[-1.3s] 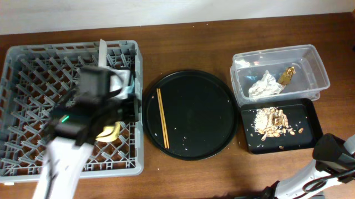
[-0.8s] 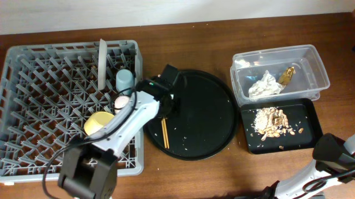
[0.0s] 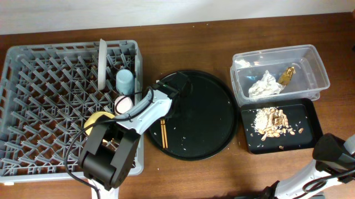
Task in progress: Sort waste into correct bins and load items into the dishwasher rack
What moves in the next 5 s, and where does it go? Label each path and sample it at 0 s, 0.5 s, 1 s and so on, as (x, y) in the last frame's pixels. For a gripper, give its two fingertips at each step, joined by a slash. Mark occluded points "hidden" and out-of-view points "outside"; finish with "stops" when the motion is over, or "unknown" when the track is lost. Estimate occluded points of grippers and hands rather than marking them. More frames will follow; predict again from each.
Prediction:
wooden chopstick: (163, 118) (164, 118) (105, 103) (89, 106) (91, 109) stops
wooden chopstick: (161, 118) (161, 118) (161, 118) (161, 118) (145, 110) (122, 98) (101, 90) (86, 105) stops
robot's left gripper: (162, 114)/(166, 114) (165, 114)/(166, 114) (91, 84)/(91, 84) (80, 91)/(96, 91) (159, 105)/(167, 106) (163, 117)/(167, 117) (84, 92)/(84, 92) (73, 91)/(88, 90) (83, 97)/(113, 95) stops
robot's right gripper: outside outside outside outside outside outside outside outside outside (297, 35)/(337, 42) (319, 91)/outside

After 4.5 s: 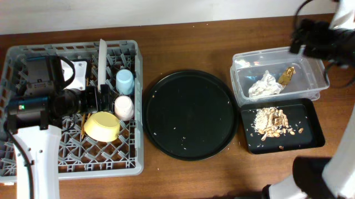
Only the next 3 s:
robot's left gripper: (83, 97)/(113, 95) (83, 97)/(113, 95) (83, 97)/(113, 95) (83, 97)/(113, 95) (87, 115)/(122, 121) (88, 129)/(119, 128) (88, 129)/(118, 128)
robot's right gripper: (288, 36)/(328, 42) (309, 99)/outside (241, 117)/(271, 109) (236, 123)/(263, 115) stops

